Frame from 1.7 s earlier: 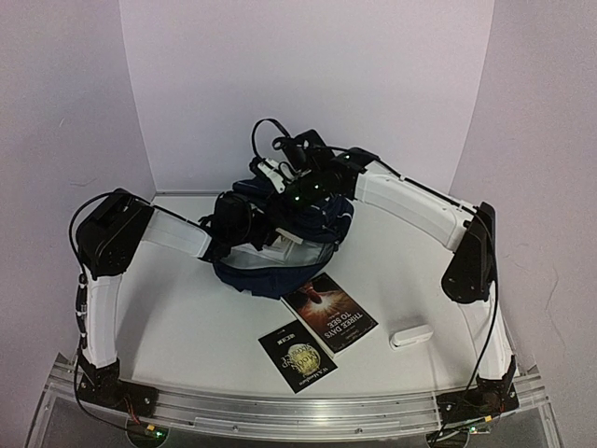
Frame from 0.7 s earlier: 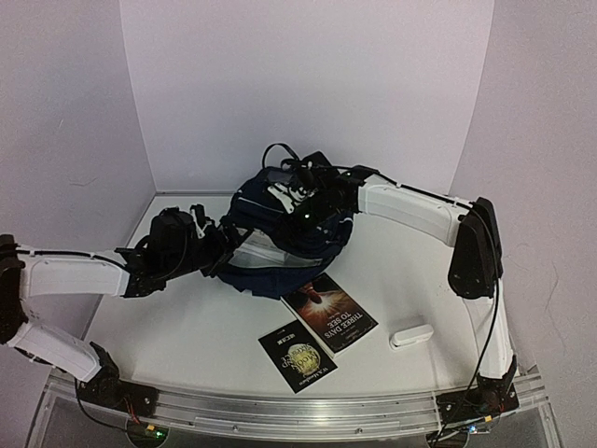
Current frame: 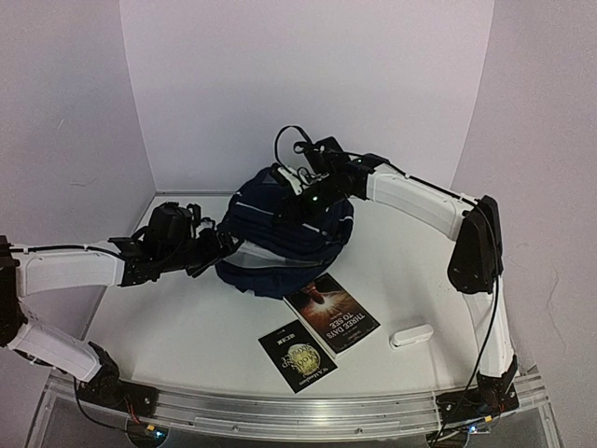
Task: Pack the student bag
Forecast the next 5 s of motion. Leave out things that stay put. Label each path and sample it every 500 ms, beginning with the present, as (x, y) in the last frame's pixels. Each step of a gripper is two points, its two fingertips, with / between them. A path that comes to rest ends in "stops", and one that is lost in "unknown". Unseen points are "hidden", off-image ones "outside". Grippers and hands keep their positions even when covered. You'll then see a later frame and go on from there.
left gripper: (243, 241)/(230, 253) (280, 240)/(267, 257) (317, 240)/(304, 260) (319, 262)/(303, 280) (320, 287)/(299, 302) (315, 284)/(295, 297) (307, 270)/(290, 281) (293, 257)/(285, 265) (288, 251)/(282, 256) stops
right gripper: (272, 219)/(283, 226) (315, 224)/(330, 228) (357, 228)/(378, 229) (354, 239)/(373, 240) (346, 250)/(362, 251) (345, 252)/(361, 253) (346, 252)/(361, 253) (341, 251)/(352, 253) (331, 250)/(337, 253) stops

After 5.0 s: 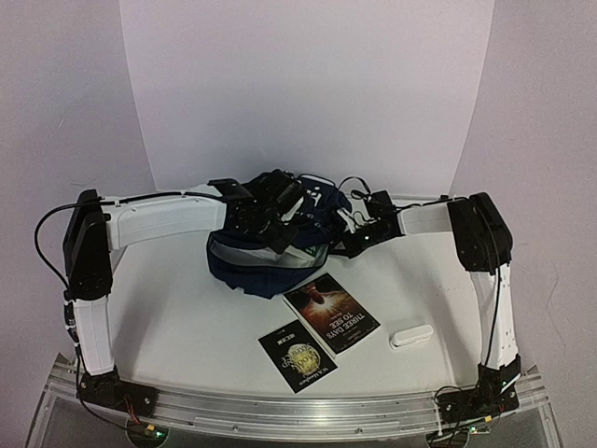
navy blue backpack: (276, 233) (281, 233) (283, 232) (285, 231) (286, 230) (288, 228) stops
left gripper: (286, 248)/(281, 253) (286, 264)/(280, 268) (283, 275)/(276, 280) (278, 281)/(272, 285) (281, 275)/(275, 280) (277, 268)/(271, 273) (261, 259)/(257, 263) (299, 263)/(297, 273) (308, 272)/(301, 279) (303, 274)/(297, 280) (298, 275)/(295, 279)
right gripper: (328, 250)/(333, 254) (334, 256)/(338, 259) (336, 258)/(340, 261) (334, 259)/(339, 262) (325, 264)/(330, 268) (318, 265)/(323, 269) (314, 257)/(320, 262) (327, 255)/(337, 260) (315, 276)/(327, 282) (306, 282)/(319, 288) (301, 283)/(315, 288)

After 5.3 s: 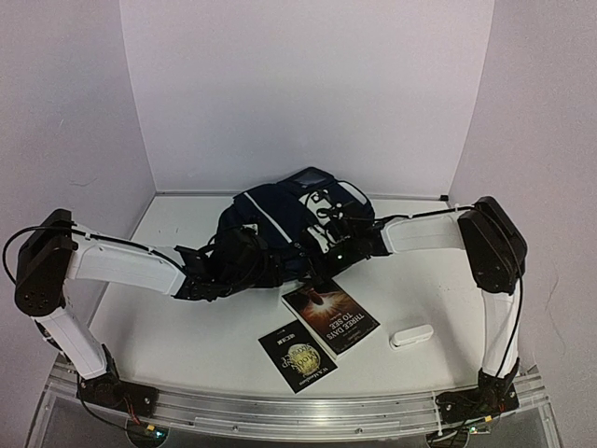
left gripper: (298, 275)/(295, 279) (293, 273)/(290, 278) (293, 277)/(287, 284) (309, 298)/(302, 307) (309, 298)/(302, 307) (309, 298)/(302, 307) (306, 292)/(299, 304) (297, 277)/(291, 294) (298, 278)/(292, 293) (293, 274)/(287, 289) (284, 278)/(280, 287)
right gripper: (299, 280)/(313, 286) (292, 275)/(304, 279) (297, 254)/(305, 260) (314, 256)/(321, 261) (314, 256)/(321, 261) (314, 256)/(321, 261) (314, 258)/(321, 263) (312, 265)/(320, 270) (303, 269)/(315, 274) (305, 265)/(315, 269) (328, 256)/(336, 261)

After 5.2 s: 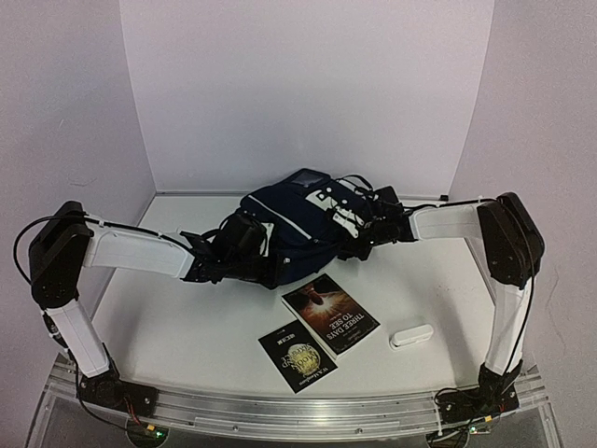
navy blue backpack: (298, 227) (302, 229) (302, 230) (305, 229) (312, 228) (313, 226) (314, 226) (315, 225) stops
Three Days to See book: (331, 314) (331, 314) (331, 314) (335, 315) (349, 321) stops
left gripper: (282, 279)/(277, 287) (295, 268)/(288, 280) (297, 270)/(287, 281) (292, 268)/(282, 282) (291, 262)/(281, 277) (299, 258)/(286, 272) (297, 258)/(285, 272) (290, 255)/(277, 269) (299, 253)/(282, 265) (301, 256)/(285, 268) (300, 258)/(285, 269)
right gripper: (336, 253)/(342, 259) (322, 250)/(331, 256) (308, 264)/(319, 269) (316, 264)/(325, 269) (333, 251)/(340, 257) (327, 251)/(334, 255) (313, 258)/(321, 263) (329, 253)/(336, 258) (341, 242)/(348, 247) (322, 254)/(330, 259) (309, 260)/(318, 265)

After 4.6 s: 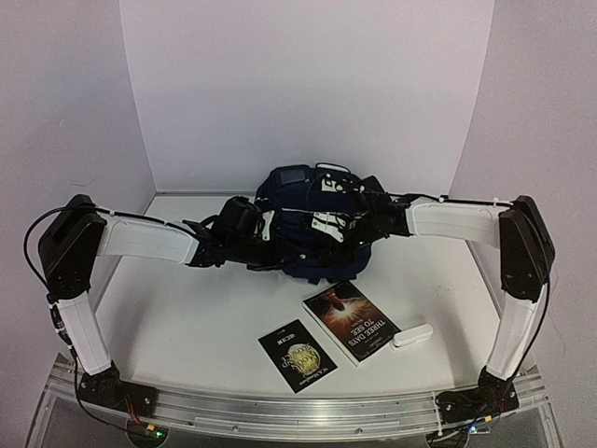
left gripper: (301, 257)/(285, 268) (300, 259)/(285, 269) (298, 261)/(285, 271) (302, 262)/(289, 275) (302, 262)/(289, 275) (294, 260)/(281, 272) (285, 259)/(273, 269) (285, 257)/(276, 266) (285, 256)/(278, 264) (284, 255)/(280, 262) (277, 251)/(273, 258)
right gripper: (315, 258)/(324, 262) (307, 261)/(316, 266) (299, 264)/(309, 269) (300, 264)/(310, 269) (300, 264)/(310, 269) (311, 261)/(320, 266) (322, 259)/(329, 263) (319, 255)/(327, 260) (316, 252)/(324, 257) (313, 253)/(321, 258) (314, 259)/(321, 264)

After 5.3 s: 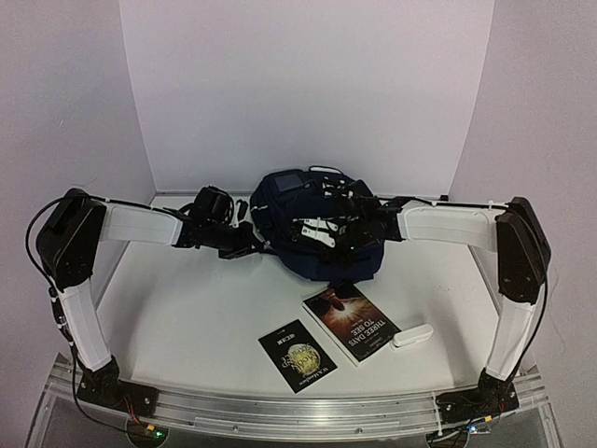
navy blue backpack: (319, 224) (317, 225) (302, 227) (298, 228) (297, 228) (295, 228) (290, 229) (285, 230) stops
left gripper: (267, 245)/(262, 249) (253, 234)/(249, 239) (235, 223)/(228, 229) (231, 230)/(214, 242) (247, 243)/(240, 258) (244, 252)/(240, 260) (231, 248)/(227, 255) (222, 242)/(215, 251) (215, 236)/(205, 249) (215, 231)/(206, 246) (215, 228)/(209, 244)
right gripper: (320, 257)/(327, 261) (316, 253)/(323, 258) (280, 243)/(289, 248) (330, 223)/(346, 232) (345, 229)/(356, 235) (333, 250)/(340, 256) (337, 234)/(345, 240) (334, 231)/(343, 237) (316, 248)/(325, 253) (313, 248)/(322, 254) (311, 246)/(320, 252)

